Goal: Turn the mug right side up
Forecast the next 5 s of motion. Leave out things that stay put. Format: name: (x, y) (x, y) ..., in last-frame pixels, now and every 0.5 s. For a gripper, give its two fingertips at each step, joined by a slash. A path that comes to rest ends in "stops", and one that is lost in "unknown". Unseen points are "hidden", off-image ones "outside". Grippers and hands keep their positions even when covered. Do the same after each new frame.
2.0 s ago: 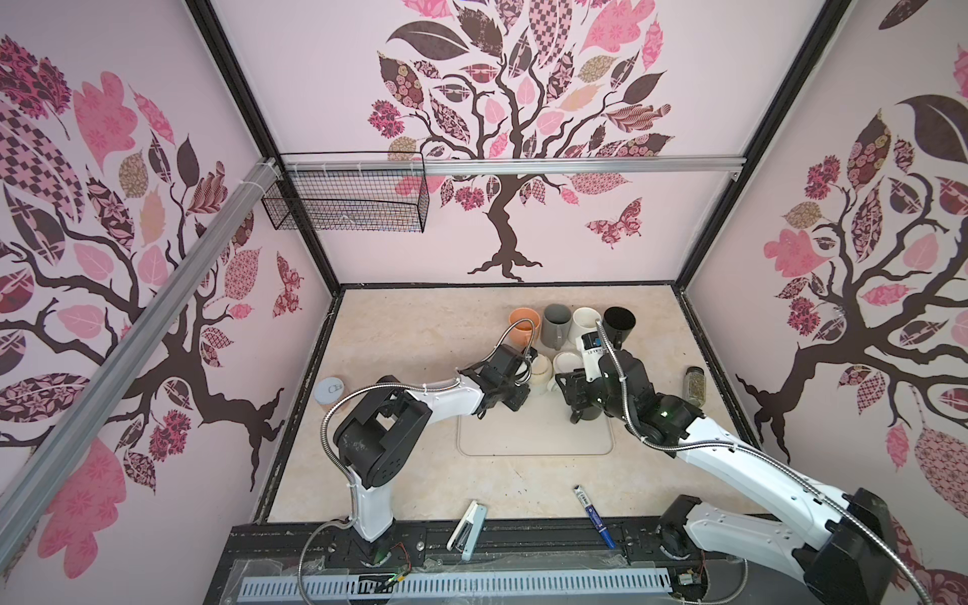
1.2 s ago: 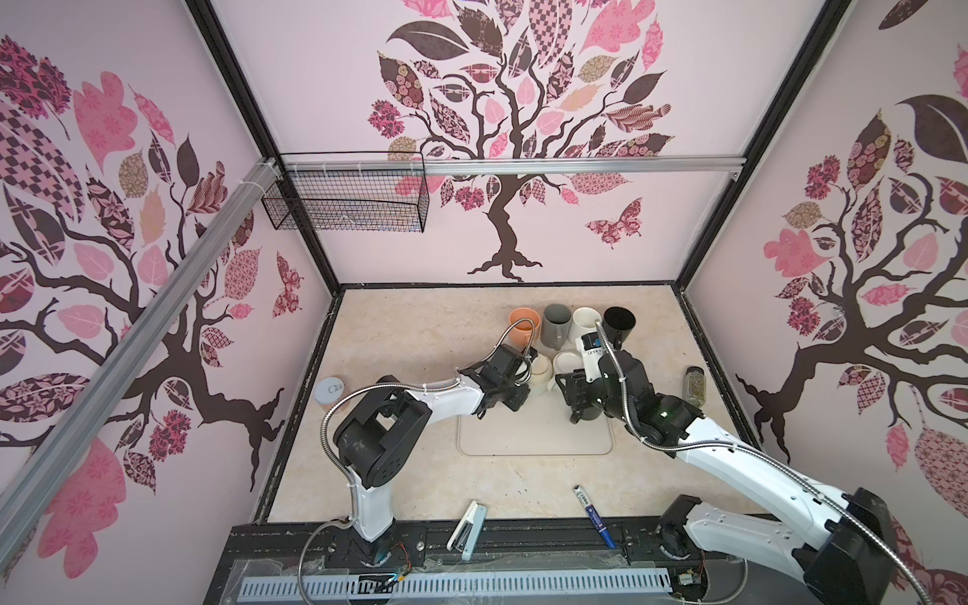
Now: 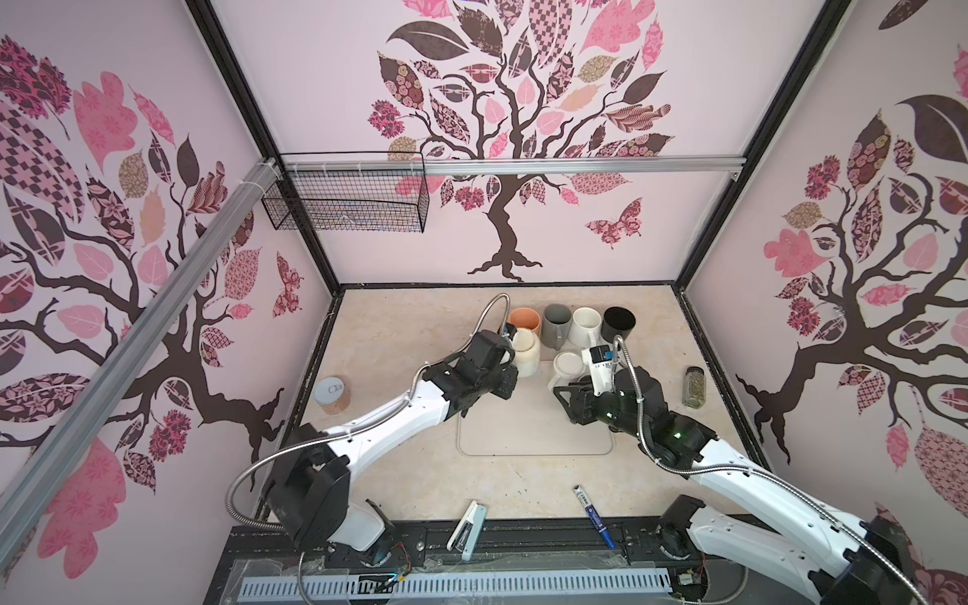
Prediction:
cream mug: (523, 352) (521, 325) (513, 316) (517, 313) stops
left gripper: (510, 368)/(517, 372) (515, 348)/(521, 353) stops
right gripper: (552, 390)/(566, 386) (546, 389)/(557, 386) (546, 367)/(555, 364) (538, 354)/(545, 349) (534, 351)/(541, 347) (529, 350)/(535, 347) stops

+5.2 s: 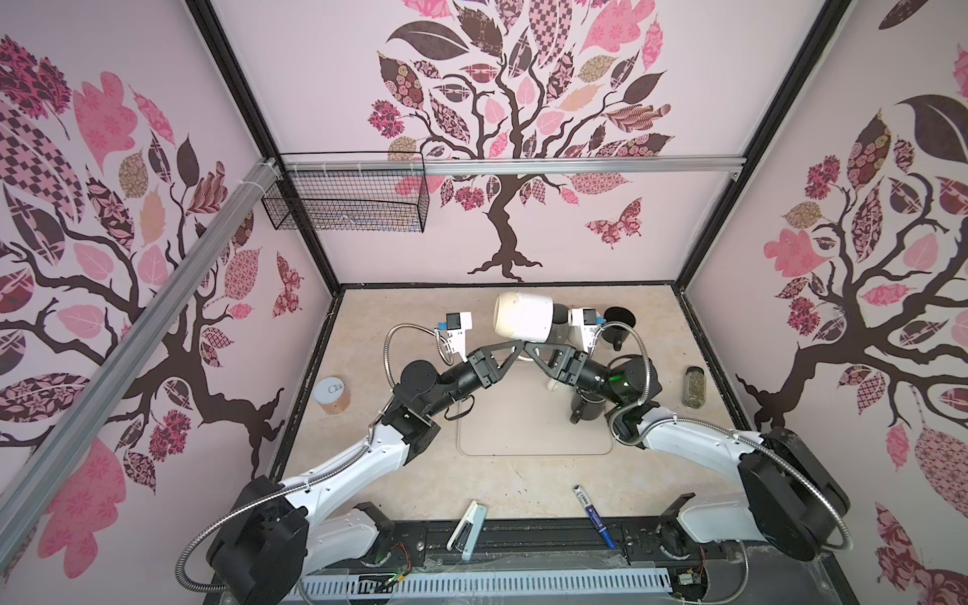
cream mug: (523, 318) (512, 319) (501, 313) (493, 324) stops
left gripper: (520, 342)/(523, 346) (491, 352)/(499, 353) (464, 372)/(475, 372) (458, 384)/(469, 386) (460, 386)/(472, 388) (462, 388)/(474, 391) (465, 387)/(476, 390) (466, 387)/(476, 390) (466, 389)/(477, 391) (466, 390)/(478, 392) (477, 396)/(489, 398)
right gripper: (523, 348)/(528, 345) (514, 345)/(518, 341) (501, 337)/(505, 334) (492, 340)/(498, 337) (493, 342)/(499, 339) (494, 343)/(500, 341) (492, 344)/(504, 343) (492, 345)/(505, 343) (492, 342)/(506, 340) (493, 339)/(507, 336) (538, 368)/(553, 364)

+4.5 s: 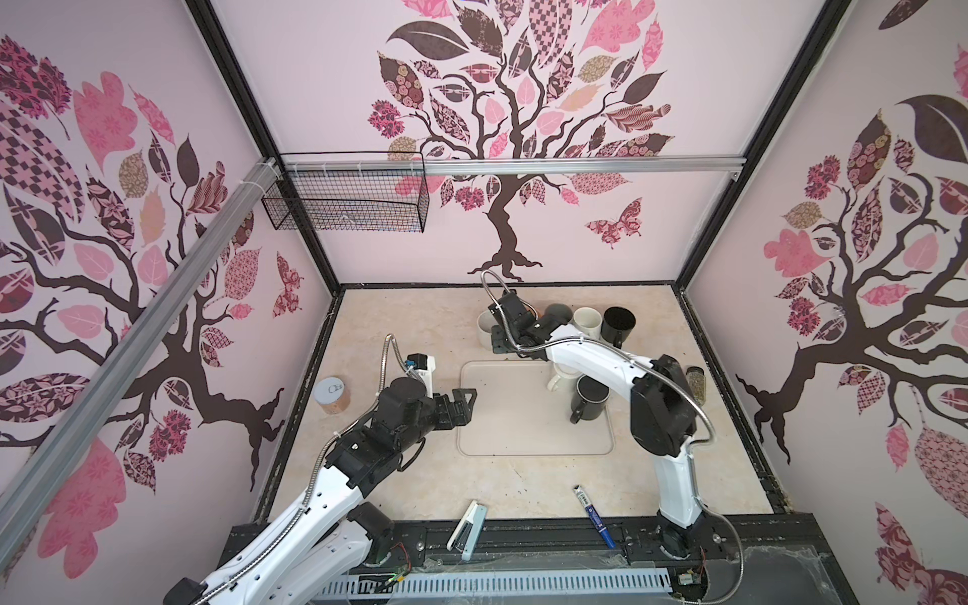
left gripper: (466, 390)/(478, 392) (477, 396)/(489, 398) (511, 413)/(523, 417) (547, 426)/(559, 432) (567, 420)/(579, 426) (574, 413)/(586, 419) stops
right gripper: (493, 339)/(507, 336) (538, 368)/(553, 364) (571, 394)/(584, 389) (598, 403)/(610, 398) (614, 402)/(626, 399) stops

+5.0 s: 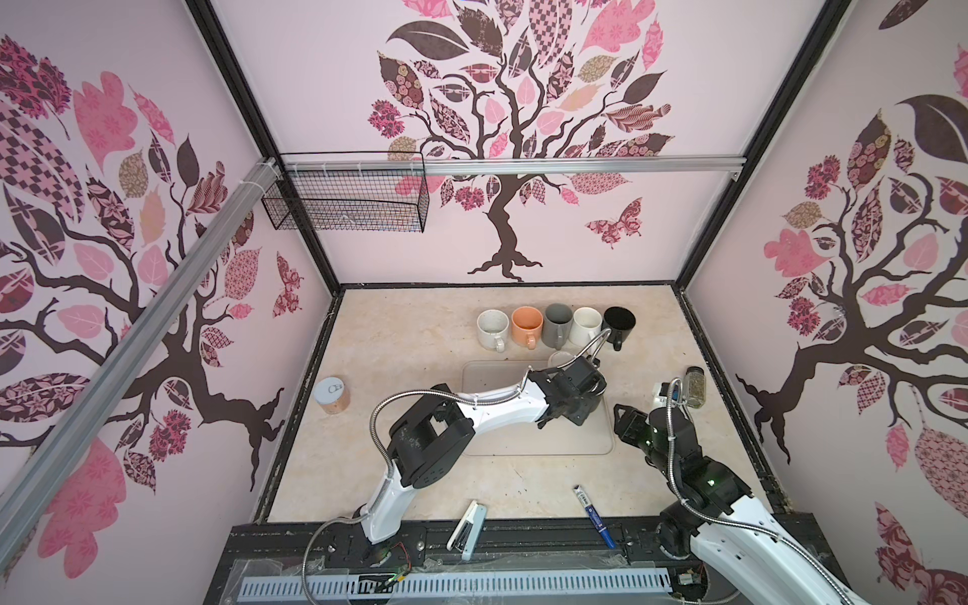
black mug: (590, 393) (571, 368) (553, 343) (547, 326) (557, 327) (564, 324) (566, 321) (563, 317) (556, 305) (522, 302) (481, 300)
left gripper: (575, 411)/(581, 416) (560, 388)/(566, 393) (546, 365)/(552, 369) (542, 349)/(547, 353) (551, 348)/(555, 352) (557, 347)/(560, 351) (558, 345)/(561, 350) (557, 342)/(560, 347) (528, 352)/(538, 353) (479, 380)/(492, 382) (461, 395)/(472, 398)
right gripper: (614, 407)/(625, 404) (599, 403)/(608, 399) (584, 399)/(592, 393) (571, 383)/(579, 377) (566, 360)/(575, 355) (564, 354)/(572, 349) (563, 350)/(569, 346) (562, 346)/(566, 343) (549, 332)/(555, 328) (518, 326)/(524, 321) (480, 323)/(486, 320)

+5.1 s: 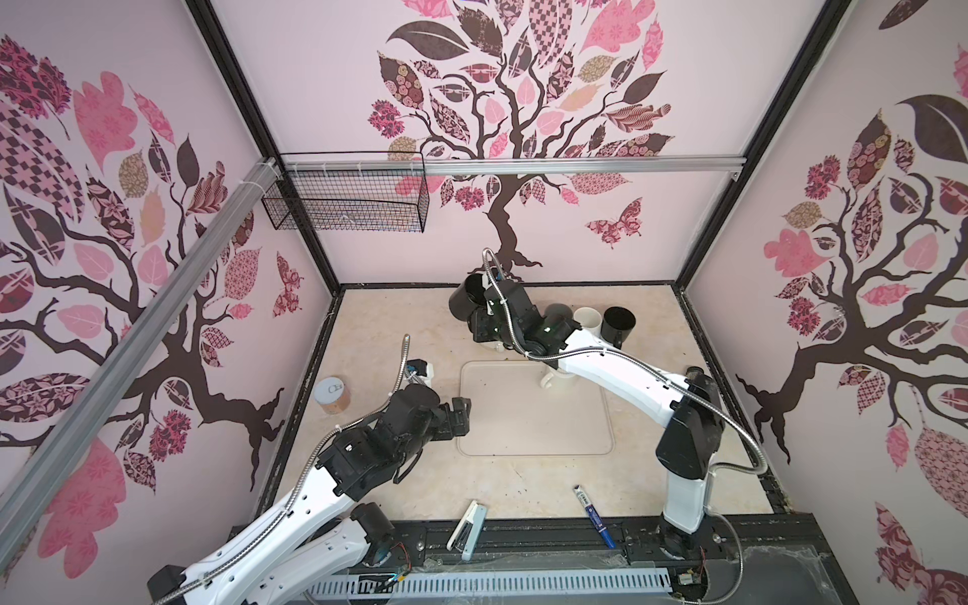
black mug: (470, 299) (460, 313) (459, 323) stops
right gripper: (470, 322)/(476, 319) (458, 333)/(464, 331) (459, 342)/(466, 340) (463, 346)/(469, 345) (463, 347)/(469, 345) (458, 349)/(473, 346) (457, 348)/(472, 345) (480, 343)/(494, 337) (503, 343)/(516, 337) (514, 349)/(526, 343) (516, 353)/(528, 345)

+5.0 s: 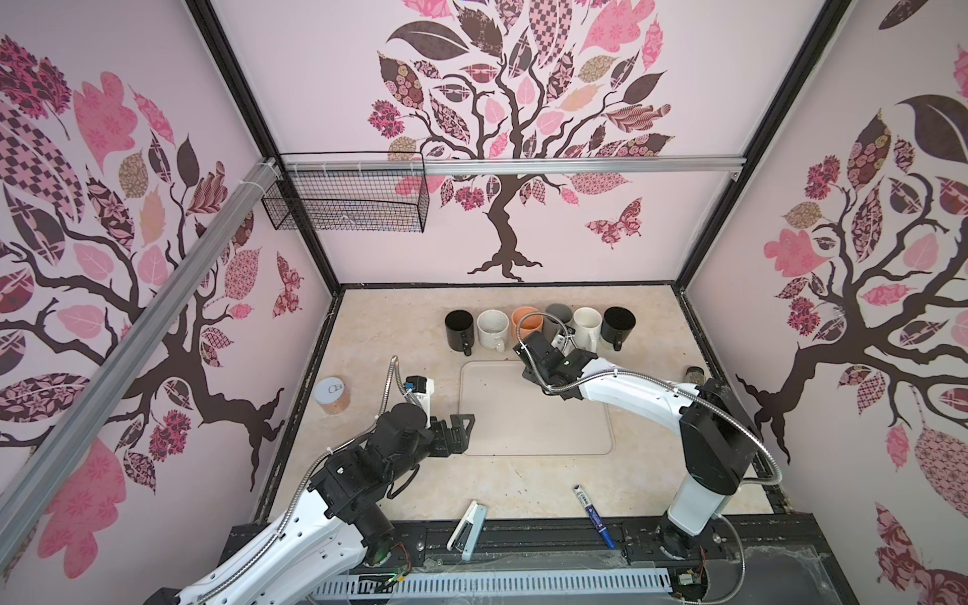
right gripper: (516, 352)/(528, 345) (519, 355)/(531, 348) (531, 366)/(544, 357) (540, 373)/(553, 365) (544, 377)/(557, 369) (548, 380)/(560, 372) stops

